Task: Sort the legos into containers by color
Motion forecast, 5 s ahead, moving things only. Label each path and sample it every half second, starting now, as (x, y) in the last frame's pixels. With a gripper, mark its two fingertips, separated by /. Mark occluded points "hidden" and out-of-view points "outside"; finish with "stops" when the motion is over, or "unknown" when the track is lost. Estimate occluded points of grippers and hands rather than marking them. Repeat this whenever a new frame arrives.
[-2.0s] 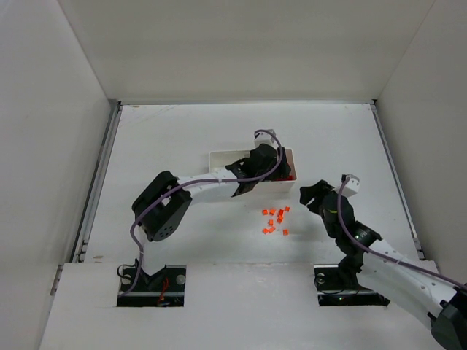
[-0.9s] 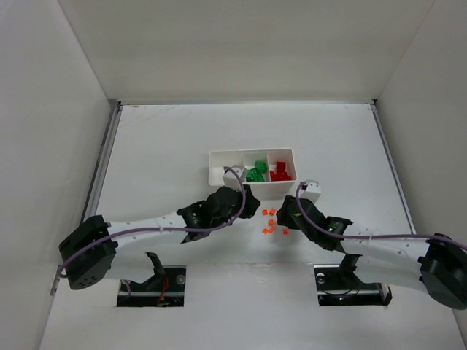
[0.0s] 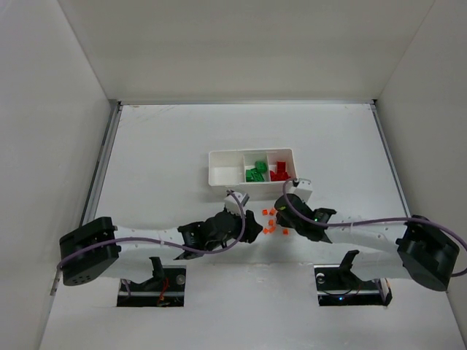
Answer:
small orange lego: (271, 222) (271, 222) hidden hidden hidden hidden hidden hidden hidden hidden (232, 168)
robot's left gripper: (251, 221)/(262, 226) (266, 219)/(275, 223) (269, 218)/(275, 221) (264, 216)/(269, 217) (222, 195)/(226, 195) (208, 186)/(213, 185) (220, 168)/(225, 167) (220, 163)/(232, 162) (242, 188)/(251, 189) (246, 200)/(256, 201) (267, 206)/(279, 210)
robot's right gripper: (278, 214)/(282, 215) (291, 198)/(295, 199) (298, 199)/(301, 200) (294, 200)/(297, 201) (253, 173)/(257, 173) (227, 161)/(237, 162) (267, 198)/(270, 198) (273, 212)/(281, 212) (278, 212)/(285, 213) (282, 206)/(285, 207) (298, 200)/(301, 201)

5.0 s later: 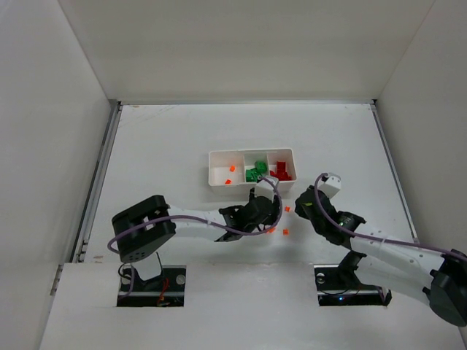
robot's left gripper: (267, 206)/(279, 210) (273, 206)/(281, 209) (272, 205)/(282, 210) (274, 207)/(281, 210) (275, 211)/(281, 214) (268, 206)/(273, 208) (218, 191)/(223, 191) (212, 188)/(216, 188) (217, 171)/(223, 170) (231, 178)/(241, 179) (243, 217)/(253, 220)
robot's right gripper: (298, 200)/(301, 201) (303, 200)/(306, 201) (303, 197)/(306, 199) (303, 198)/(305, 199) (304, 196)/(306, 198) (300, 196)/(303, 197) (248, 175)/(251, 175) (238, 171)/(244, 171) (278, 209)/(285, 210) (282, 228)/(290, 229) (284, 232)/(290, 233)

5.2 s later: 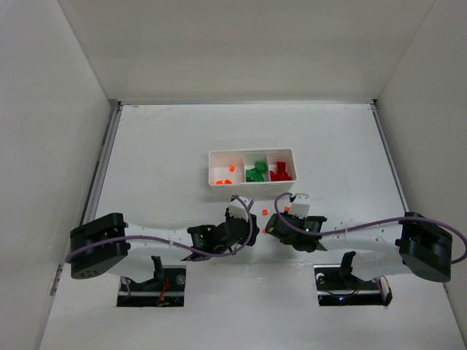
robot's left gripper: (247, 224)/(259, 228) (252, 230)/(264, 235) (257, 229)/(268, 234) (256, 230)/(267, 235) (258, 229)/(268, 234) (264, 226)/(270, 229) (263, 228)/(270, 232) (255, 229)/(259, 231) (223, 206)/(227, 206) (217, 186)/(221, 186) (217, 168)/(225, 167)
robot's right gripper: (285, 233)/(288, 233) (284, 225)/(289, 226) (289, 196)/(299, 199) (284, 197)/(291, 198) (285, 193)/(288, 193) (285, 188)/(288, 188) (286, 188)/(289, 188) (279, 183)/(283, 184) (239, 168)/(242, 169) (255, 176)/(259, 176) (281, 202)/(292, 204)

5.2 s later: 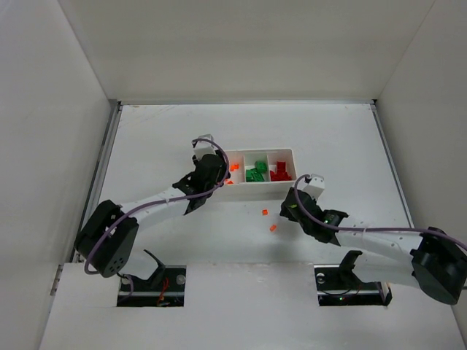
small orange lego: (264, 212) (264, 212) (264, 212) hidden hidden hidden hidden hidden hidden (229, 181) (229, 181)
robot's left gripper: (215, 166)/(226, 165) (240, 194)/(250, 195) (246, 212)/(258, 216) (256, 213)/(267, 217) (264, 210)/(270, 212) (258, 211)/(262, 212) (228, 200)/(233, 201) (216, 190)/(220, 190) (220, 170)/(229, 169) (217, 177)/(233, 176) (215, 193)/(231, 193)
robot's right gripper: (283, 204)/(294, 207) (286, 208)/(296, 210) (286, 205)/(290, 206) (288, 196)/(291, 197) (290, 199)/(293, 200) (289, 196)/(291, 197) (246, 170)/(249, 171) (235, 166)/(243, 167) (263, 211)/(271, 210) (271, 228)/(281, 228) (271, 227)/(278, 228)

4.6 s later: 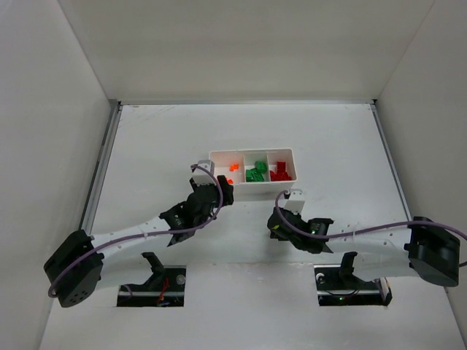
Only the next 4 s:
robot's left gripper: (216, 186)/(231, 186) (214, 194)/(230, 193) (209, 197)/(225, 197) (197, 201)/(215, 199) (183, 204)/(208, 198) (179, 206)/(203, 197) (175, 209)/(200, 200) (174, 211)/(200, 201) unknown
robot's right gripper: (271, 227)/(280, 227) (272, 226)/(277, 226) (272, 223)/(274, 223) (251, 198)/(253, 198) (226, 167)/(236, 167) (280, 178)/(290, 180) (322, 186)/(331, 193) (325, 189)/(334, 196) unknown

